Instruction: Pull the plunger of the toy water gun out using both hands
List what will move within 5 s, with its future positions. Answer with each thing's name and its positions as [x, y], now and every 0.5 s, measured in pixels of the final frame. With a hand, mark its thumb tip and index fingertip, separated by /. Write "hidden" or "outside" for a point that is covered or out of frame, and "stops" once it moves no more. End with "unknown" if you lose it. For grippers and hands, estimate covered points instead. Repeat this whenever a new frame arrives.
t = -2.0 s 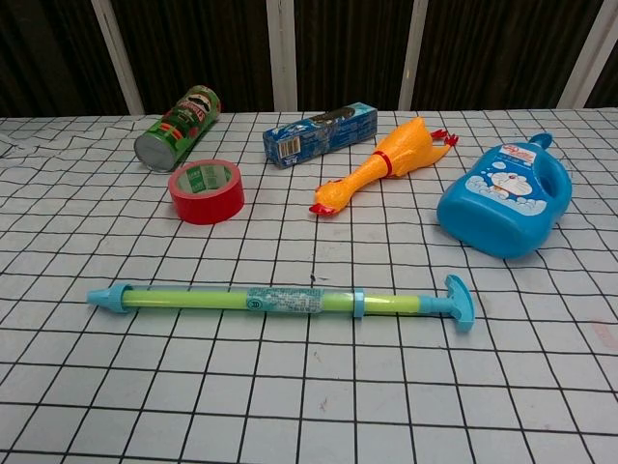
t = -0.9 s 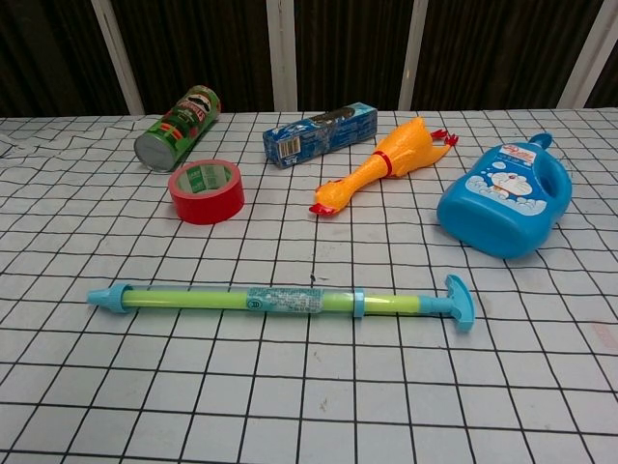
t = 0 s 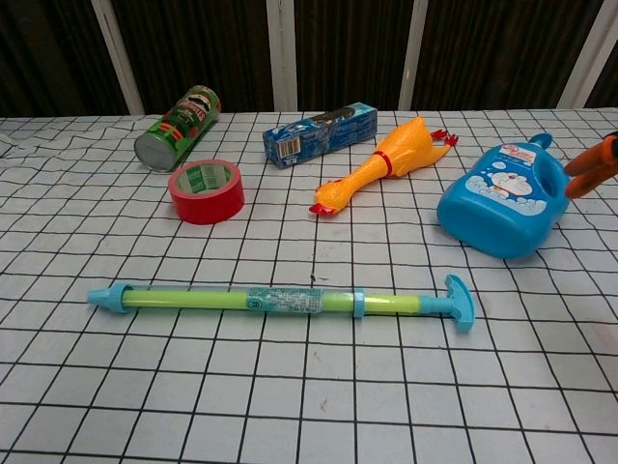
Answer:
green and blue toy water gun: [282, 301] [282, 301] [282, 301] [282, 301] [282, 301] [282, 301] [282, 300] [288, 284] stops
right robot hand: [616, 271]/[566, 172] [501, 319]/[457, 240] [448, 316]/[420, 261] [422, 324]/[405, 280] [419, 329]/[410, 294] [421, 321]/[418, 294] [423, 318]/[427, 298] [421, 308]/[430, 295] stops

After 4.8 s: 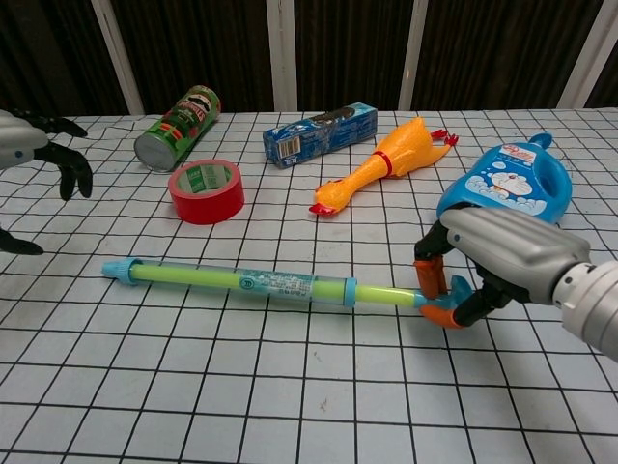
green and blue toy water gun: [287, 285] [287, 288] [286, 289] [285, 287] [281, 274] [276, 262] [274, 256] [273, 259] [276, 253] [279, 247] [318, 249]
left robot hand: [42, 251]/[66, 198] [111, 286]/[125, 243] [127, 293]/[128, 258] [138, 296]/[127, 267] [122, 286]/[110, 255] [89, 275]/[78, 245] [58, 269]/[46, 237] [29, 278]/[12, 245] [13, 273]/[2, 240] [2, 268]/[0, 235] [0, 258]/[42, 218]
right robot hand: [420, 309]/[431, 297] [420, 312]/[431, 300] [419, 309]/[431, 298] [420, 303]/[433, 293] [434, 287]/[447, 276] [463, 277]/[476, 265] [495, 269]/[508, 258] [526, 268]/[539, 255] [545, 262]/[559, 250] [559, 257]/[572, 245] [573, 262]/[554, 202]

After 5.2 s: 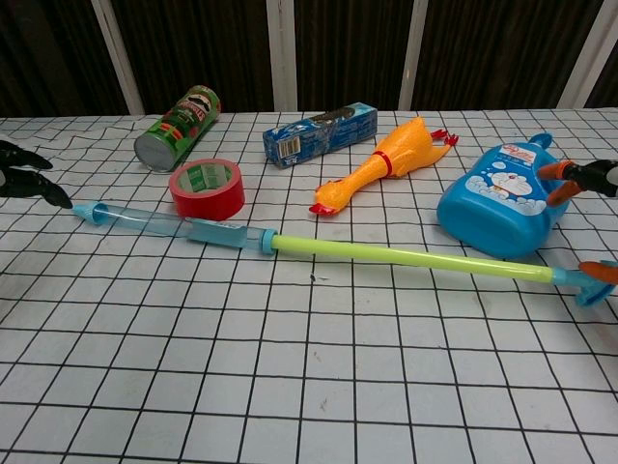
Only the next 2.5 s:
green and blue toy water gun: [344, 250] [351, 251] [356, 264] [353, 277] stops
left robot hand: [0, 251]/[71, 207] [0, 246]/[64, 188] [0, 229]/[33, 165] [0, 218]/[20, 153] outside outside
right robot hand: [580, 266]/[539, 173] [608, 263]/[568, 164] [616, 247]/[585, 154] [616, 213]/[593, 114] outside outside

